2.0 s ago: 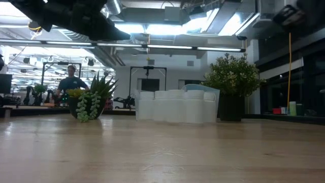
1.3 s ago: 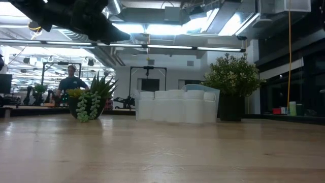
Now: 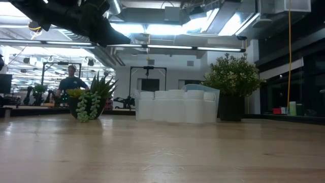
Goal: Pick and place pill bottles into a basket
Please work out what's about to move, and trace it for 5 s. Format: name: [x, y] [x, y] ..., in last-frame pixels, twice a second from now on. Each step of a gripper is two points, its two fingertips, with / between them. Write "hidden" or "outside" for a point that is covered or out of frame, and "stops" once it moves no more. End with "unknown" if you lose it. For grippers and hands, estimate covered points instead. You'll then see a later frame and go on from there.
white pill bottle: hidden hidden hidden hidden hidden hidden hidden hidden [264, 40] [193, 57] [167, 67]
robot's right gripper: outside outside outside outside outside outside outside outside [277, 27]/[264, 33] [200, 49]/[195, 50] [170, 63]/[168, 62]

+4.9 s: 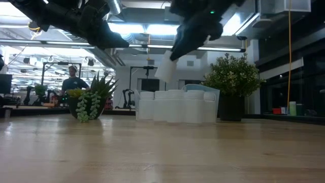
white pill bottle: [167, 67] [167, 71] [167, 75] [166, 82] [165, 92] [165, 96] [166, 97] [166, 97] [167, 98] hidden hidden
robot's left gripper: [128, 45]/[128, 45] [126, 51]/[126, 51] [126, 51]/[126, 51] [126, 51]/[126, 51] [126, 51]/[126, 51] [126, 51]/[126, 51] [126, 51]/[126, 51] [126, 51]/[126, 51] [126, 51]/[126, 51] [126, 51]/[126, 51] [131, 40]/[131, 40]
robot's right gripper: [172, 61]/[170, 60] [166, 60]/[165, 60] [166, 59]/[165, 59] [167, 76]/[166, 76] [164, 81]/[164, 80] [166, 93]/[165, 92] [166, 93]/[165, 92] [167, 93]/[166, 93] [167, 93]/[166, 93] [171, 84]/[170, 83] [192, 61]/[192, 61]

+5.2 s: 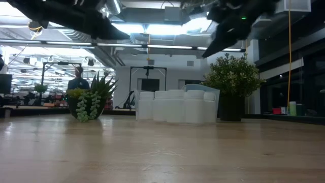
robot's left gripper: [129, 39]/[129, 39] [109, 27]/[109, 27] [90, 33]/[90, 33] [91, 43]/[91, 43] [92, 47]/[92, 47] [92, 52]/[92, 52] stops
robot's right gripper: [201, 60]/[201, 60] [218, 48]/[218, 48] [228, 35]/[228, 35] [249, 30]/[249, 30] [258, 34]/[258, 34] [258, 48]/[258, 48] [262, 47]/[262, 47] [262, 50]/[262, 51] [263, 49]/[262, 51] [276, 37]/[274, 38] [296, 24]/[293, 25]

